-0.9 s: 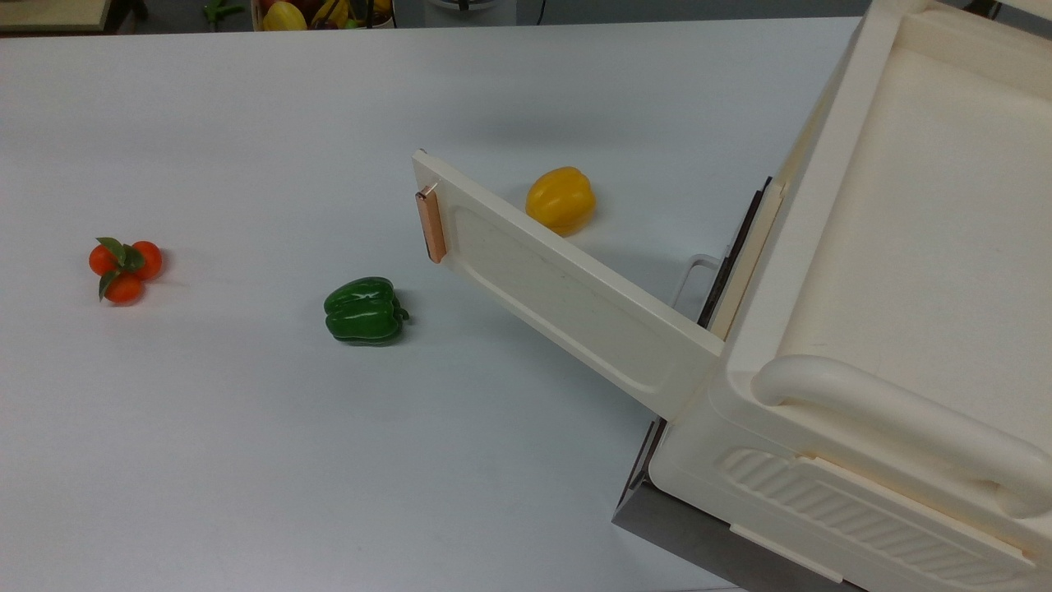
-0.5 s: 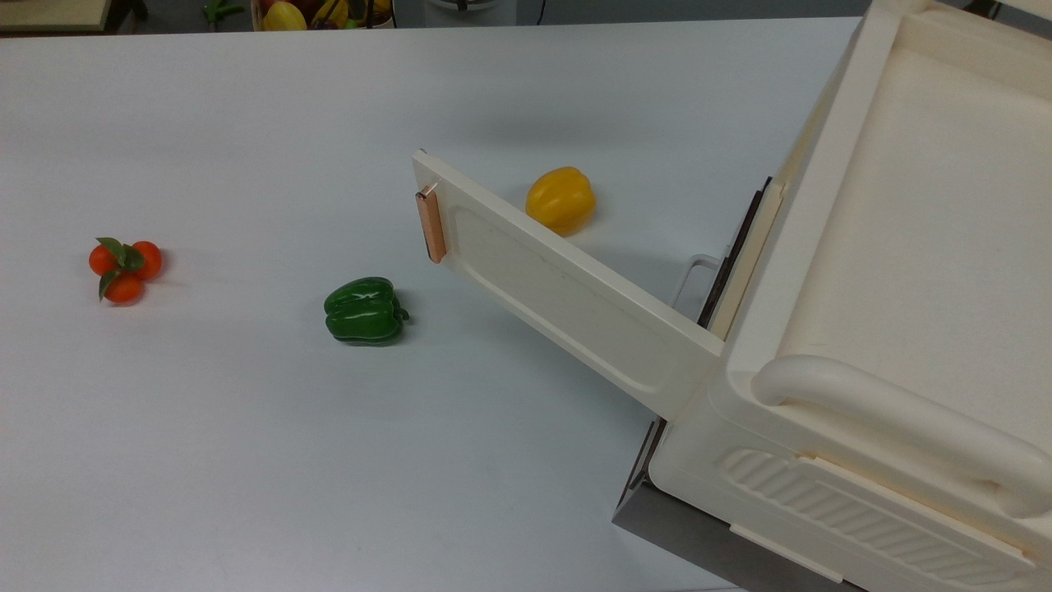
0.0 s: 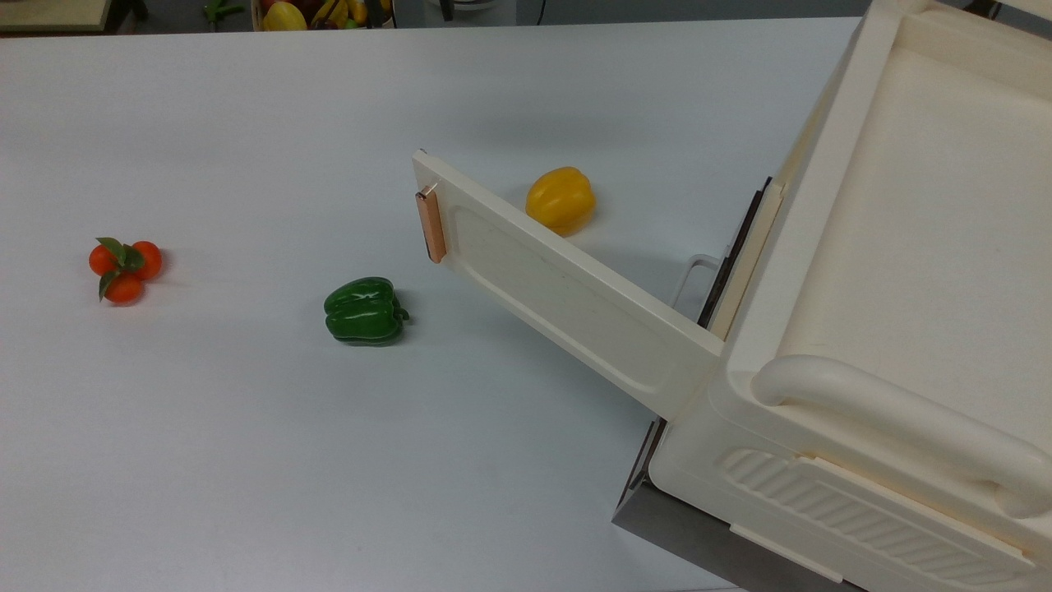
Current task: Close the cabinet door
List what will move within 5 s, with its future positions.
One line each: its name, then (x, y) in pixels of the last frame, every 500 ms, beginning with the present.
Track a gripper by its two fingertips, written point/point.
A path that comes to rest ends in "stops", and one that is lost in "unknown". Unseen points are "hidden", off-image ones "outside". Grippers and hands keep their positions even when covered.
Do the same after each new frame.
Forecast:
cream cabinet door with copper handle: (562, 289) (562, 289) (562, 289) (562, 289) (563, 288) (580, 275) (610, 258) (653, 244) (693, 241) (730, 244) (754, 250)
gripper: (380, 30)/(443, 24) (414, 39)/(415, 39) (373, 105)/(374, 105) (310, 213)/(311, 213) (350, 262)/(350, 262) (410, 260)/(411, 259) (477, 232)/(478, 232) (568, 218)/(569, 218) (657, 199)/(658, 198) (724, 185)/(725, 185) (775, 185)/(776, 185)

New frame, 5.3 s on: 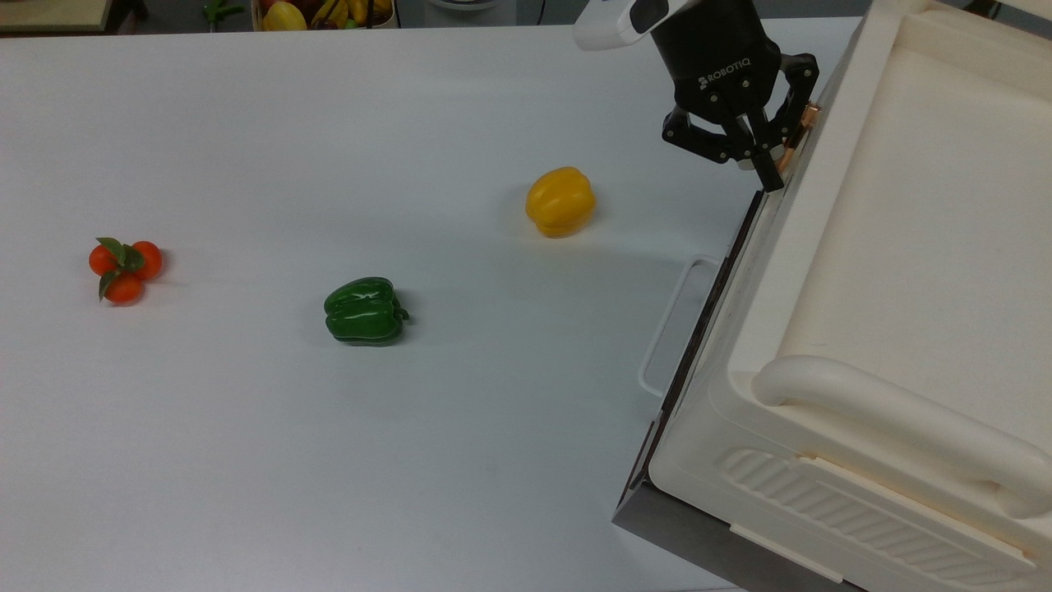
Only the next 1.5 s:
gripper: (777, 186)/(777, 186) (677, 151)/(690, 147) (480, 17)/(566, 6) outside

